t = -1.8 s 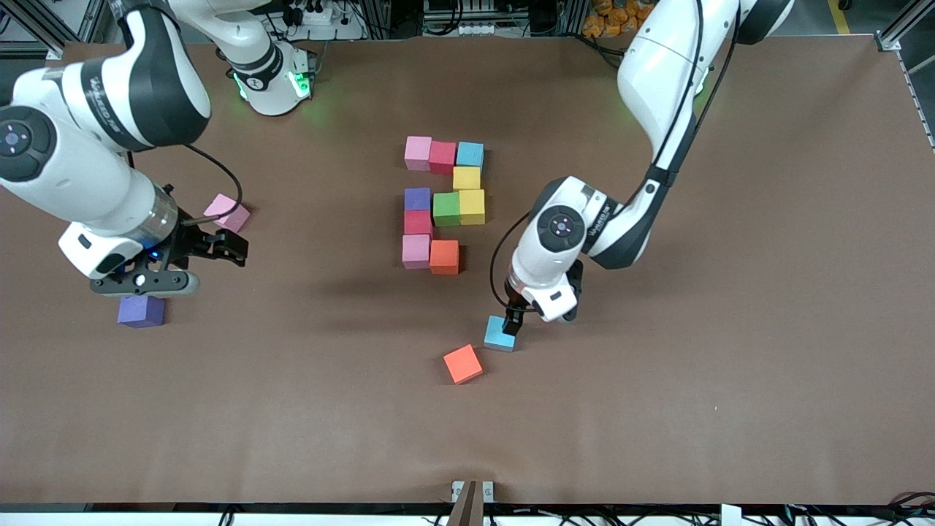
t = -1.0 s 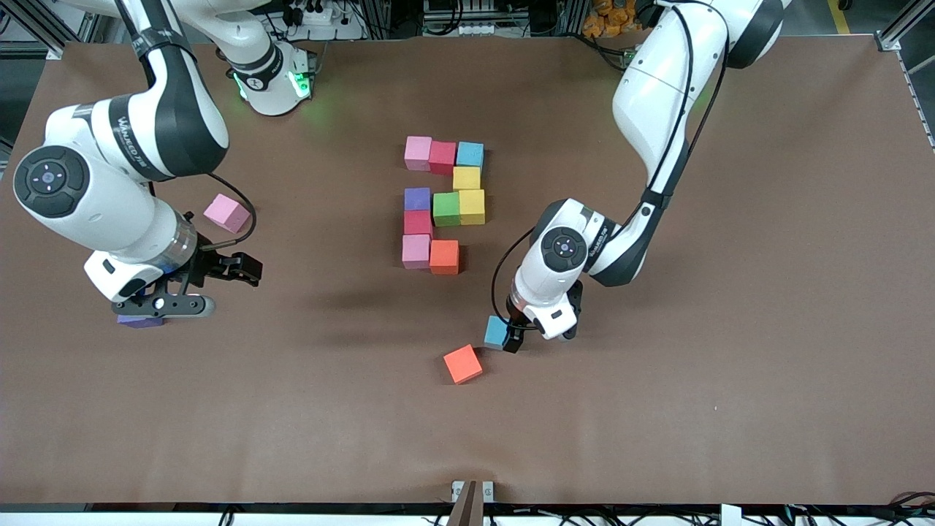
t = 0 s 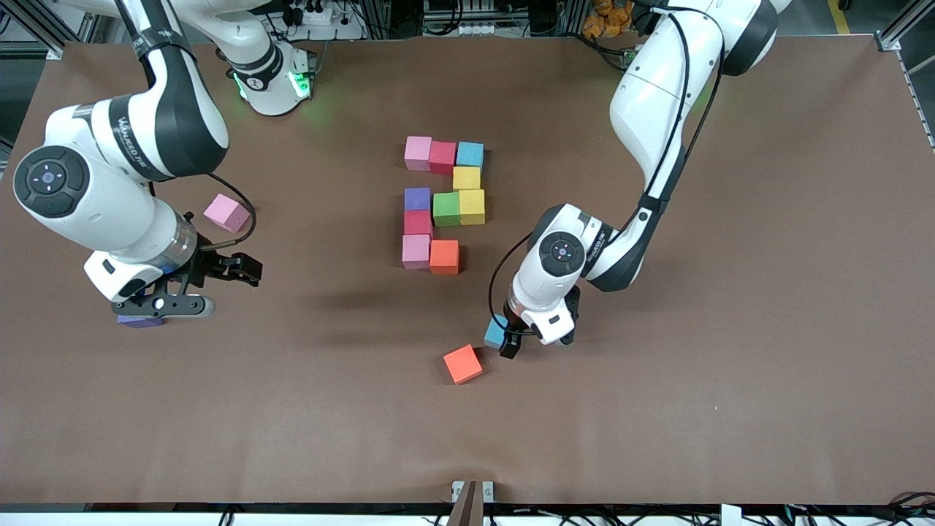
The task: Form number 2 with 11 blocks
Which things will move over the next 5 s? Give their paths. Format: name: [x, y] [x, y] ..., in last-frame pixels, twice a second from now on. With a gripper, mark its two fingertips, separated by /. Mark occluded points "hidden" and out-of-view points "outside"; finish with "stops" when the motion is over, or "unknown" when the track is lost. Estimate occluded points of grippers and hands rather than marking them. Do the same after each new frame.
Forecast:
light blue block: [500, 333] [501, 333] [500, 333] [500, 333] [501, 330] [501, 321] [500, 314] [499, 305] [490, 283] [481, 268] [479, 259]
robot's left gripper: [504, 350]/[511, 314] [508, 355]/[517, 318] [507, 353]/[518, 318] [505, 352]/[518, 317] [506, 346]/[519, 311] [505, 338]/[517, 302] [503, 328]/[509, 304] [504, 323]/[507, 300] [495, 295]/[497, 272] [485, 280]/[487, 258] [482, 272]/[483, 250]
robot's right gripper: [204, 282]/[255, 282] [205, 282]/[255, 282] [206, 283]/[256, 283] [207, 283]/[257, 283] [208, 283]/[258, 283] [209, 283]/[259, 283] [211, 283]/[261, 283] [216, 282]/[265, 281] [231, 279]/[280, 278] [218, 264]/[267, 264] [196, 250]/[246, 251]

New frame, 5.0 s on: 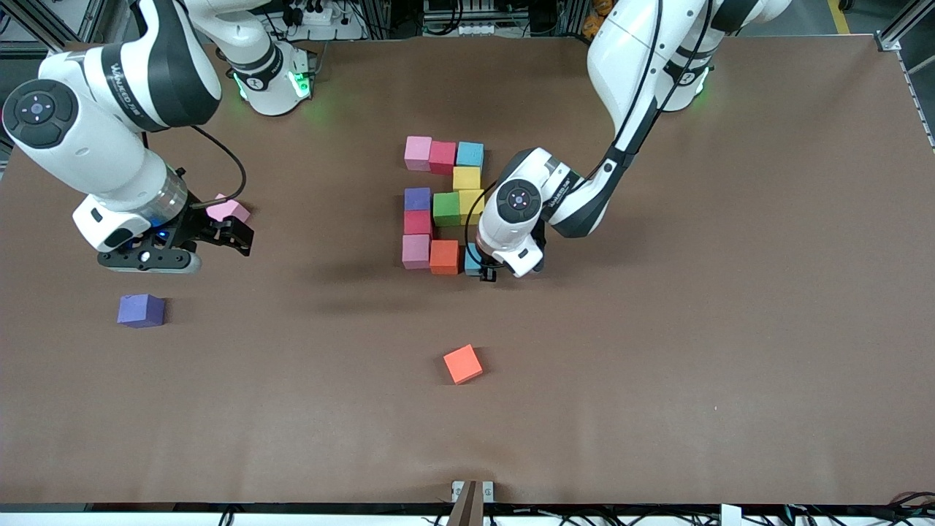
robot's left gripper: [482, 273]/[483, 251] [481, 269]/[482, 247] [477, 266]/[478, 245] [476, 267]/[477, 245] [475, 266]/[477, 245] [475, 270]/[477, 238] [476, 274]/[479, 239] [483, 277]/[486, 241] [500, 284]/[503, 246] [526, 296]/[532, 255] [567, 319]/[574, 275]
robot's right gripper: [196, 250]/[246, 251] [196, 250]/[245, 251] [189, 250]/[239, 250] [191, 249]/[241, 250] [192, 249]/[241, 249] [192, 249]/[241, 249] [191, 244]/[241, 243] [184, 234]/[235, 233] [157, 218]/[210, 218] [79, 198]/[139, 202] [39, 198]/[97, 199]

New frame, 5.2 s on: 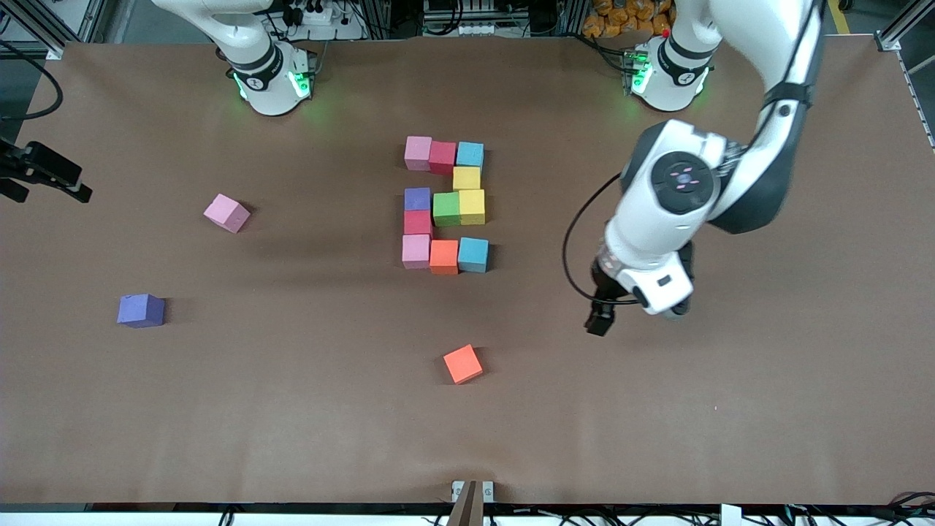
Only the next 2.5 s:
robot's left gripper: [590, 326]/[597, 281] [646, 311]/[661, 265] [669, 268]/[704, 233] [725, 240]/[774, 219] [758, 199]/[817, 188] [768, 183]/[833, 178]
robot's right gripper: [30, 197]/[88, 198] [0, 182]/[65, 186] stops

